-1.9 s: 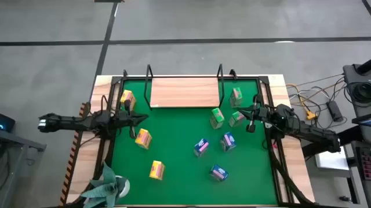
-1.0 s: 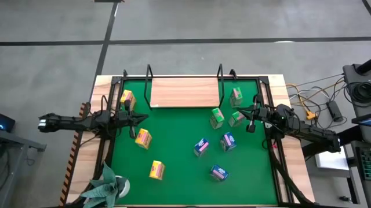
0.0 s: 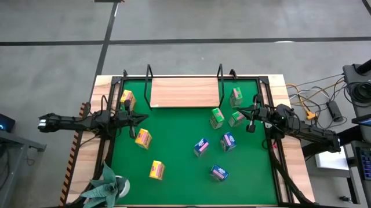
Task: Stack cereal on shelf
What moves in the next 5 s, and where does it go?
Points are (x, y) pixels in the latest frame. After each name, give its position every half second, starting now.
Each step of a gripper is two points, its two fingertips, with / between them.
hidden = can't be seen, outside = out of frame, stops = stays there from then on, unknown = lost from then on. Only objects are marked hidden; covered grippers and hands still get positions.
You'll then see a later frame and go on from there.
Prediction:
robot's left gripper: (149, 116)/(149, 116) (149, 116)/(149, 116) (149, 116)/(149, 116) (149, 116)/(149, 116) (148, 115)/(148, 115) (143, 109)/(143, 109) (137, 106)/(137, 106) (135, 107)/(135, 107) (144, 107)/(144, 107) (150, 111)/(150, 111) (156, 115)/(156, 115)
robot's right gripper: (234, 111)/(234, 111) (234, 111)/(234, 111) (234, 111)/(234, 111) (234, 111)/(234, 111) (234, 111)/(234, 111) (235, 109)/(235, 109) (237, 105)/(237, 105) (238, 101)/(238, 101) (230, 95)/(230, 95) (219, 96)/(219, 96) (216, 103)/(216, 103)

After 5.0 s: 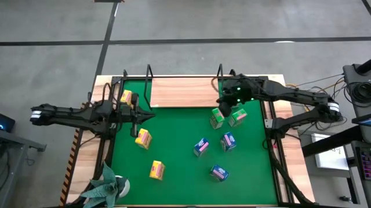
blue cereal box: (201, 147) (201, 147) (201, 147) (201, 147) (201, 147) (201, 147) (201, 147) (198, 145) (189, 134) (199, 121) (200, 119)
robot's left gripper: (156, 115)/(156, 115) (157, 115)/(157, 115) (157, 114)/(157, 114) (157, 114)/(157, 114) (157, 114)/(157, 114) (157, 114)/(157, 114) (157, 114)/(157, 114) (156, 111)/(156, 111) (151, 105)/(151, 105) (147, 104)/(147, 104) (148, 105)/(148, 105)
robot's right gripper: (216, 103)/(216, 103) (212, 129)/(212, 129) (205, 139)/(205, 138) (204, 147)/(201, 137) (205, 150)/(201, 138) (205, 149)/(201, 140) (204, 148)/(202, 140) (202, 146)/(200, 138) (190, 133)/(190, 124) (186, 120)/(186, 111) (192, 122)/(193, 114)

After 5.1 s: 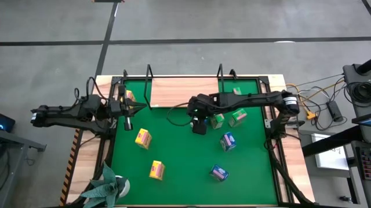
robot's left gripper: (148, 105)/(148, 105) (148, 105)/(148, 105) (148, 105)/(148, 105) (148, 105)/(148, 105) (148, 105)/(148, 105) (148, 105)/(148, 105) (148, 105)/(148, 105) (148, 105)/(148, 105) (149, 106)/(149, 106) (169, 115)/(169, 115) (188, 124)/(188, 124)
robot's right gripper: (192, 122)/(193, 114) (194, 122)/(194, 120) (195, 127)/(195, 127) (194, 125)/(194, 125) (194, 126)/(194, 125) (194, 126)/(194, 125) (194, 125)/(194, 125) (190, 132)/(190, 132) (191, 132)/(191, 132) (196, 121)/(196, 121) (204, 118)/(204, 118)

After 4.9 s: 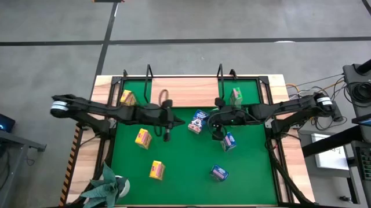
robot's left gripper: (186, 123)/(186, 123) (193, 128)/(193, 128) (194, 127)/(194, 127) (193, 129)/(193, 129) (192, 129)/(192, 129) (191, 131)/(191, 131) (189, 130)/(189, 130) (188, 132)/(188, 132) (187, 135)/(187, 135) (189, 135)/(189, 135) (190, 129)/(190, 129)

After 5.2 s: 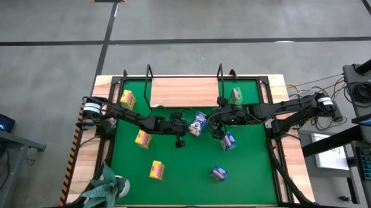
blue cereal box: (198, 124) (197, 133) (203, 132) (202, 132) (203, 132) (202, 132) (200, 133) stops
robot's left gripper: (189, 131)/(189, 131) (186, 135)/(186, 135) (187, 133)/(187, 133) (184, 131)/(184, 131) (184, 133)/(184, 133) (184, 133)/(184, 133) (188, 127)/(188, 132) (186, 128)/(185, 138) stops
robot's right gripper: (205, 118)/(205, 118) (205, 118)/(205, 118) (203, 121)/(203, 121) (207, 127)/(207, 127) (213, 132)/(213, 132) (215, 132)/(215, 132) (216, 131)/(216, 131) (206, 131)/(206, 131) (210, 132)/(210, 132) stops

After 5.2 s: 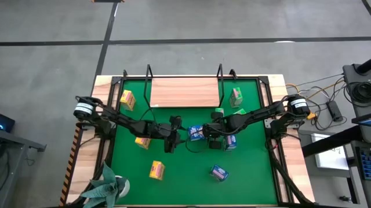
robot's left gripper: (189, 131)/(186, 140) (189, 129)/(186, 138) (192, 132)/(188, 139) (192, 130)/(188, 137) (189, 131)/(187, 138) (189, 129)/(187, 137) (190, 129)/(187, 138) (193, 129)/(189, 136) (195, 128)/(192, 135) (198, 124)/(197, 130) (198, 122)/(198, 128)

